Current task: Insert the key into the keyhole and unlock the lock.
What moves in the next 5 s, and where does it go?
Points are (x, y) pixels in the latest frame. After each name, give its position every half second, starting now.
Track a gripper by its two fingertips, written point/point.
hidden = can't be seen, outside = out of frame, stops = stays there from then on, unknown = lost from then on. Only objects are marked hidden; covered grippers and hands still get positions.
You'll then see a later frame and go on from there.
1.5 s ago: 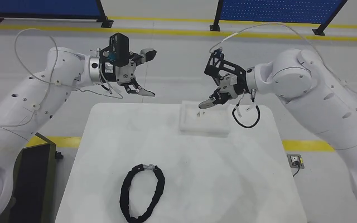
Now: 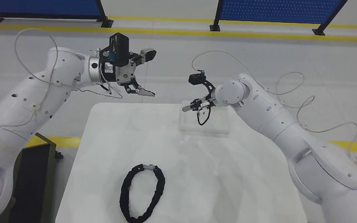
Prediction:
robot's right gripper: (182, 110)/(204, 103) (182, 111)/(204, 105) (183, 115)/(206, 113) (183, 115)/(207, 114) (190, 115)/(203, 114) (193, 115)/(201, 115) (195, 116)/(199, 116) (195, 116)/(199, 116) (188, 116)/(206, 115) (190, 114)/(203, 113) (194, 115)/(199, 115)

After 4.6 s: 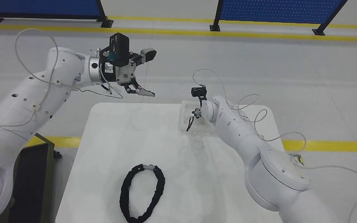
small silver key: hidden hidden hidden hidden hidden (195, 116) (206, 119) (217, 122) (218, 120) stops
robot's left gripper: (155, 51)/(156, 96) (155, 51)/(156, 96) (155, 51)/(156, 96) (155, 51)/(156, 96) (155, 51)/(156, 96) (155, 51)/(156, 96) (155, 51)/(156, 96) (155, 51)/(156, 96) (155, 51)/(156, 96) (151, 73)/(152, 112) (154, 122)/(150, 156)
robot's right gripper: (191, 114)/(202, 113) (195, 115)/(199, 115) (197, 115)/(197, 115) (197, 113)/(197, 113) (194, 114)/(194, 114) (190, 122)/(191, 122) (193, 137)/(193, 137) (218, 126)/(218, 125) (220, 121)/(220, 121) stops

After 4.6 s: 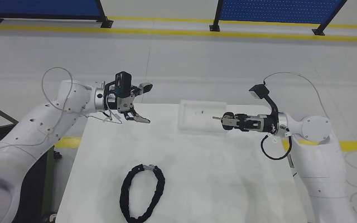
small silver key: (220, 118) (220, 118) (220, 118) (220, 118) (220, 118) (220, 118) (220, 118) (219, 119) (217, 120) (215, 124) (213, 129)
black sleeved chain lock: (142, 193) (142, 193) (142, 193) (142, 193) (142, 193) (142, 193) (142, 193) (145, 189) (150, 181) (158, 170) (168, 156)
robot's left gripper: (151, 84)/(151, 122) (155, 122)/(150, 156) (154, 122)/(150, 156) (157, 127)/(152, 160) (150, 146)/(144, 179) (149, 151)/(143, 184) (150, 154)/(145, 180) (151, 165)/(151, 165) (158, 159)/(158, 159) (171, 147)/(171, 147) (176, 133)/(176, 134)
robot's right gripper: (220, 121)/(220, 121) (220, 121)/(220, 121) (220, 121)/(220, 121) (220, 121)/(220, 121) (220, 121)/(220, 121) (220, 121)/(220, 121) (220, 121)/(220, 121) (220, 121)/(220, 121) (220, 121)/(220, 121) (214, 130)/(214, 129) (214, 134)/(214, 134)

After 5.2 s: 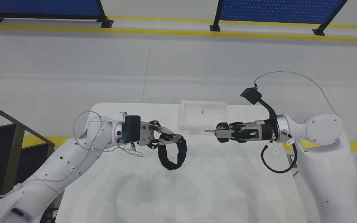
small silver key: (213, 131) (211, 136) (210, 141) (208, 144) (210, 141) (209, 141) (208, 141) stops
black sleeved chain lock: (172, 151) (179, 149) (186, 146) (191, 150) (188, 146) (187, 147) (186, 147) (186, 147) (188, 148) stops
robot's left gripper: (176, 133)/(176, 134) (178, 133)/(178, 134) (195, 133)/(195, 133) (200, 134)/(200, 134) (200, 132)/(200, 132) (197, 131)/(197, 131) (196, 132)/(196, 132) (196, 132)/(196, 132) (197, 133)/(197, 134) (199, 134)/(199, 135) (202, 136)/(202, 136)
robot's right gripper: (214, 134)/(214, 134) (209, 147)/(209, 147) (206, 153)/(207, 152) (207, 148)/(207, 148) (208, 145)/(209, 145) (208, 144)/(208, 144) (206, 144)/(206, 144) stops

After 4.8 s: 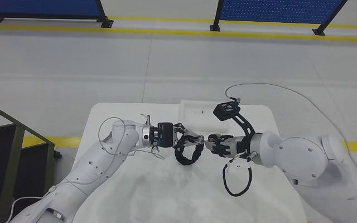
small silver key: (206, 142) (206, 140) (208, 139) hidden hidden hidden (207, 145) (208, 147) (209, 149) (208, 149) (201, 147)
black sleeved chain lock: (189, 149) (191, 149) (189, 148) (189, 153) (188, 155) (187, 158) (186, 160) (187, 161) (188, 161) (189, 163) (188, 166)
robot's left gripper: (200, 135)/(200, 135) (203, 136)/(203, 137) (200, 133)/(200, 134) (200, 139)/(200, 140) (201, 141)/(201, 141) (195, 142)/(195, 143) (197, 144)/(197, 145) (199, 146)/(199, 147) (200, 148)/(200, 149) (202, 150)/(202, 151) (197, 147)/(197, 148)
robot's right gripper: (205, 144)/(206, 144) (204, 143)/(205, 143) (194, 149)/(218, 138) (204, 175)/(224, 141) (209, 182)/(223, 142) (210, 178)/(219, 136) (209, 177)/(209, 131) (210, 152)/(210, 144) (207, 149)/(207, 148) (206, 147)/(206, 147) (206, 156)/(210, 145)

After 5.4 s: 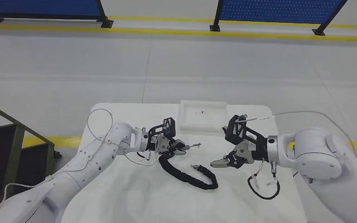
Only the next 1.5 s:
small silver key: (196, 145) (193, 154) stops
robot's left gripper: (185, 147)/(185, 148) (181, 132)/(183, 151) (180, 81)/(181, 116) (170, 58)/(175, 96)
robot's right gripper: (211, 168)/(221, 133) (212, 152)/(218, 118) (213, 118)/(218, 85) (217, 104)/(223, 72)

